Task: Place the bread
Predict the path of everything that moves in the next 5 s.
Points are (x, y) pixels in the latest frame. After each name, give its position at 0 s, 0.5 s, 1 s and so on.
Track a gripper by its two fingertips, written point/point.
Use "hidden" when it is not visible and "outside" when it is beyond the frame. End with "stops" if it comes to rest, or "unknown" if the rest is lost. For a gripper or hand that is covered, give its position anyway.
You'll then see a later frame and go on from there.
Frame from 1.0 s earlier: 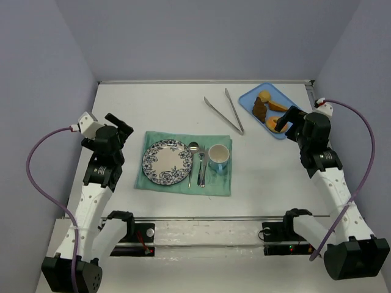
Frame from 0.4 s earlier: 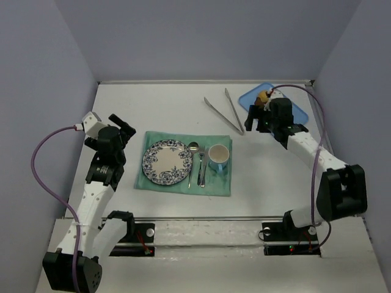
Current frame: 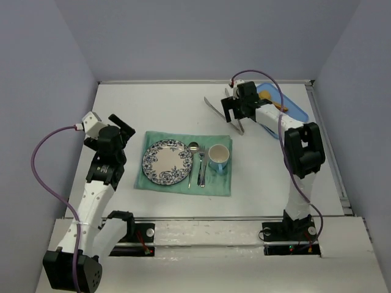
metal tongs: (227, 113) (228, 113) (232, 114) (254, 98) (265, 113) (265, 114) (264, 113) (211, 114) (186, 161) (200, 144) (236, 104)
dark brown croissant: (260, 110) hidden (260, 110) (260, 110) (260, 110) (260, 110) (261, 107) (194, 101) (170, 159) stops
robot's right gripper: (229, 116)/(246, 111) (226, 118)/(242, 111) (230, 117)/(233, 116) (252, 102)/(255, 102) (263, 117)/(276, 119) (262, 115)/(276, 118) (261, 118)/(270, 120) (214, 120)/(223, 114) (187, 166)/(195, 156) (188, 158)/(198, 148) (232, 107)/(245, 103)

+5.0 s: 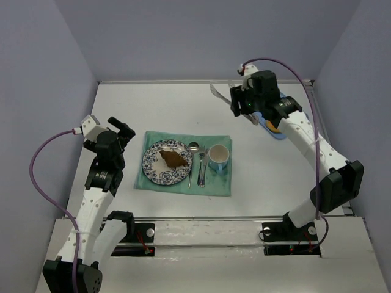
metal tongs: (236, 104) (279, 106) (280, 105) (278, 109) (229, 111) (175, 149) (170, 167) (171, 165) (186, 138) (203, 106) (226, 112)
orange bread slice: hidden (278, 107) (278, 106) (271, 107) (211, 105) (152, 150) (153, 173) (155, 168) stops
robot's right gripper: (232, 107)/(245, 103) (279, 111)/(292, 107) (280, 110)/(294, 105) (286, 112)/(287, 112) (271, 86)/(273, 86) (179, 152)/(180, 150) (171, 173)/(174, 170) (172, 170)/(179, 165) (168, 158)/(175, 151) (195, 113)/(206, 108) (227, 116)/(238, 112)

